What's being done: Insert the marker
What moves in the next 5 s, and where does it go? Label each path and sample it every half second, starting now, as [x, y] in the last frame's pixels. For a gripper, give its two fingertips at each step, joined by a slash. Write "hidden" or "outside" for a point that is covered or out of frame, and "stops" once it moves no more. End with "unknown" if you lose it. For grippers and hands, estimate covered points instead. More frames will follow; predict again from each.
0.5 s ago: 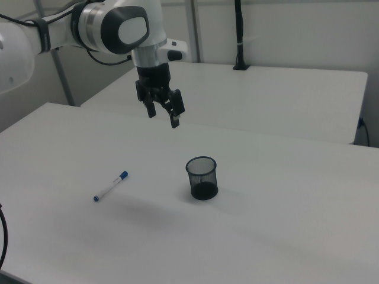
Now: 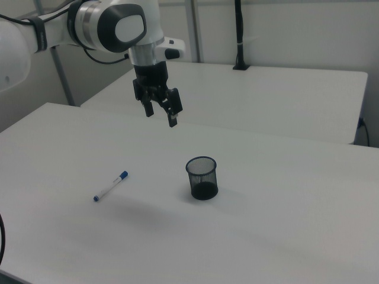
gripper: [174, 125]/[152, 116] [178, 126]/[158, 115] [178, 126]/[157, 115] [178, 126]/[157, 115] [179, 125]/[156, 115] [179, 126]/[155, 116] [164, 132]/[140, 125] [146, 155]/[123, 151] [134, 167]/[117, 164] [130, 175]/[119, 173] [124, 178]/[120, 177]

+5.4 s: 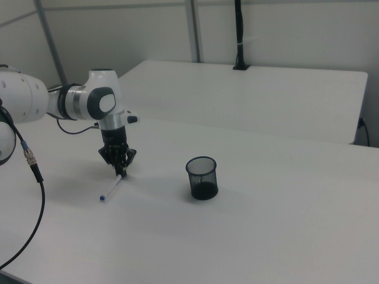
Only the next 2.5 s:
blue and white marker: [113, 186] [152, 162] [191, 138] [204, 146] [206, 158] [205, 169]
gripper: [124, 176]/[120, 176] [149, 124]/[145, 124] [203, 116]/[199, 115] [219, 126]/[215, 124] [214, 145]/[208, 142] [205, 139]/[184, 129]

